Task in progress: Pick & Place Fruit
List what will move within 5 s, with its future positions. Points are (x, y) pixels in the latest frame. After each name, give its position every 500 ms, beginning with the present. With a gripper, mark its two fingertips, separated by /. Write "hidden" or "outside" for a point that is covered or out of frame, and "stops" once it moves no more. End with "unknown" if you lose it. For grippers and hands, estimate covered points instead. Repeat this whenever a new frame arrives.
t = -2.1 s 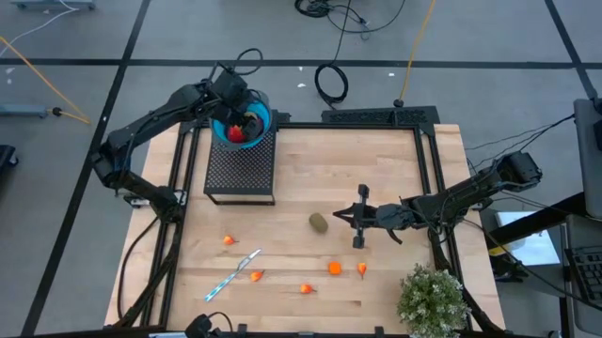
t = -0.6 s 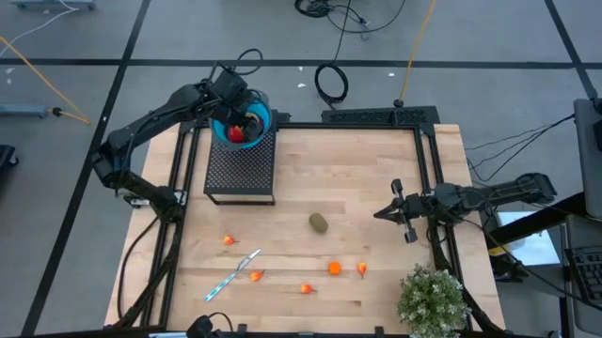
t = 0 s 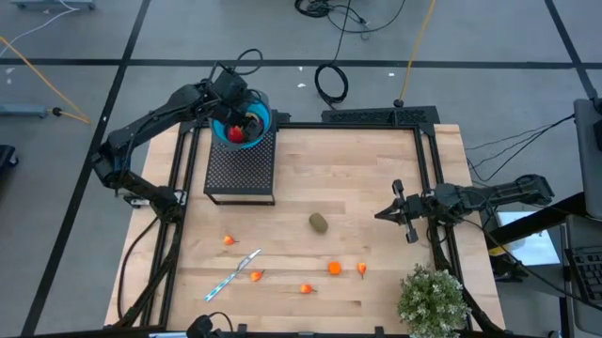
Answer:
robot's left gripper: (249, 119)/(257, 126) (249, 108)/(258, 116) (246, 105)/(256, 111) (250, 109)/(260, 115) (248, 108)/(261, 116) (239, 101)/(253, 109) (240, 132)/(248, 141) (249, 165)/(251, 168) (252, 191)/(252, 192) (241, 198)/(241, 199) (237, 205)/(237, 205)
robot's right gripper: (375, 217)/(375, 217) (375, 216)/(375, 216) (375, 216)/(375, 216) (375, 216)/(375, 216) (375, 216)/(375, 216) (375, 216)/(375, 216) (375, 216)/(375, 216) (377, 222)/(377, 222) (375, 223)/(375, 223) (362, 220)/(362, 220) (342, 225)/(342, 225)

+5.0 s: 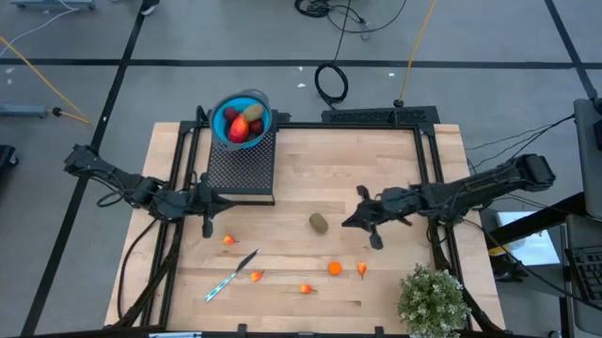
robot's left gripper: (237, 205)/(237, 205) (237, 212)/(237, 212) (237, 212)/(237, 213) (231, 212)/(231, 213) (224, 227)/(223, 228) (222, 228)/(222, 229) (223, 228)/(222, 230) (223, 228)/(222, 230) (223, 227)/(223, 228) (225, 223)/(225, 224) (225, 223)/(225, 223)
robot's right gripper: (342, 225)/(342, 225) (333, 220)/(333, 220) (328, 224)/(328, 224) (328, 226)/(329, 223) (326, 227)/(327, 216) (323, 222)/(325, 210) (323, 222)/(325, 210) (321, 230)/(325, 210) (318, 229)/(322, 206) (316, 230)/(322, 207) (313, 227)/(319, 204)

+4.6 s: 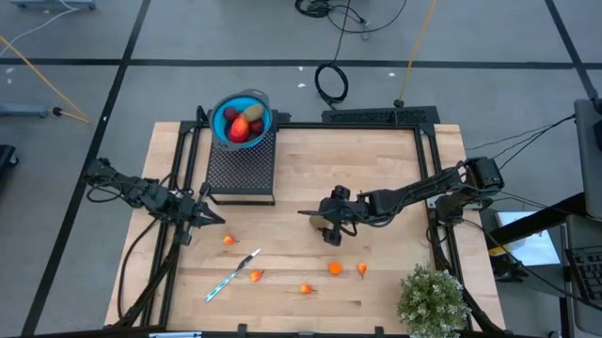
brown kiwi: (318, 223) (317, 223) (316, 223) (316, 221) (315, 219) (315, 218) (313, 218) (315, 233) (326, 265) (336, 289) (342, 299)
robot's right gripper: (317, 228)/(323, 205) (313, 228)/(319, 206) (315, 230)/(320, 209) (314, 230)/(319, 208) (311, 230)/(316, 208) (315, 227)/(319, 212) (316, 226)/(318, 215) (315, 242)/(313, 230) (326, 274)/(318, 261) (339, 298)/(329, 287) (337, 303)/(328, 290)

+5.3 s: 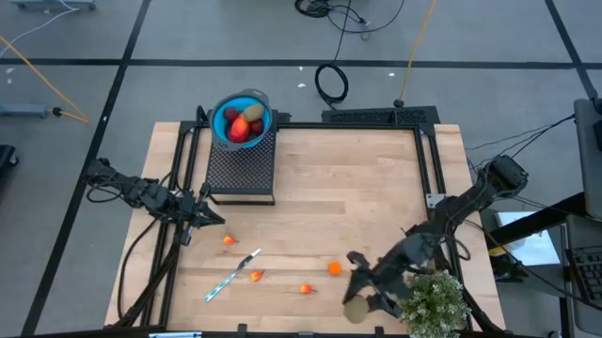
brown kiwi: (356, 309) (405, 294) (381, 255) (356, 216) (344, 192) (332, 182) (314, 190) (306, 198) (306, 200) (304, 201) (301, 197)
robot's left gripper: (225, 223)/(225, 224) (225, 222)/(225, 224) (225, 222)/(225, 224) (225, 216)/(224, 218) (231, 199)/(230, 200) (252, 199)/(252, 200) (274, 200)/(274, 208) (293, 196)/(295, 214) (300, 188)/(303, 207) (304, 190)/(306, 209) (304, 191)/(306, 206)
robot's right gripper: (355, 319)/(345, 306) (399, 307)/(393, 292) (397, 306)/(390, 290) (343, 226)/(348, 213) (337, 187)/(345, 177) (326, 185)/(334, 175) (309, 192)/(317, 182) (300, 200)/(307, 190) (300, 202)/(307, 192) stops

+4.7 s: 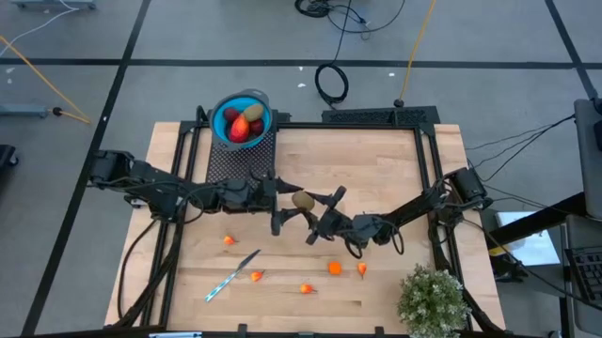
brown kiwi: (303, 201) (300, 194) (298, 186) (277, 159) (254, 130) (244, 119) (238, 116) (233, 102) stops
robot's left gripper: (304, 189)/(306, 208) (304, 194)/(306, 205) (301, 184)/(304, 196) (277, 152)/(284, 163) (249, 124)/(258, 132) (242, 113)/(251, 120) (237, 113)/(246, 119) (229, 96)/(239, 100) (234, 98)/(244, 101) stops
robot's right gripper: (297, 205)/(304, 193) (296, 207)/(304, 193) (304, 209)/(311, 197) (307, 211)/(309, 207) (316, 226)/(316, 226) (347, 232)/(347, 232) (353, 229)/(353, 229) stops

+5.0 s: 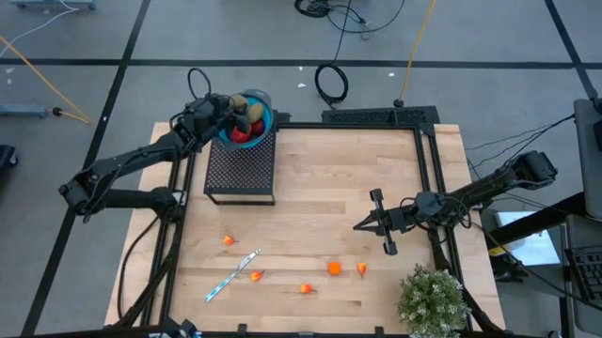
robot's left gripper: (234, 98)/(247, 104) (233, 96)/(247, 102) (233, 95)/(247, 101) (229, 95)/(242, 102) (226, 82)/(240, 90) (239, 76)/(250, 83) (233, 82)/(243, 87) (233, 81)/(243, 86) (235, 80)/(245, 85) (236, 83)/(246, 88) (233, 92)/(243, 98)

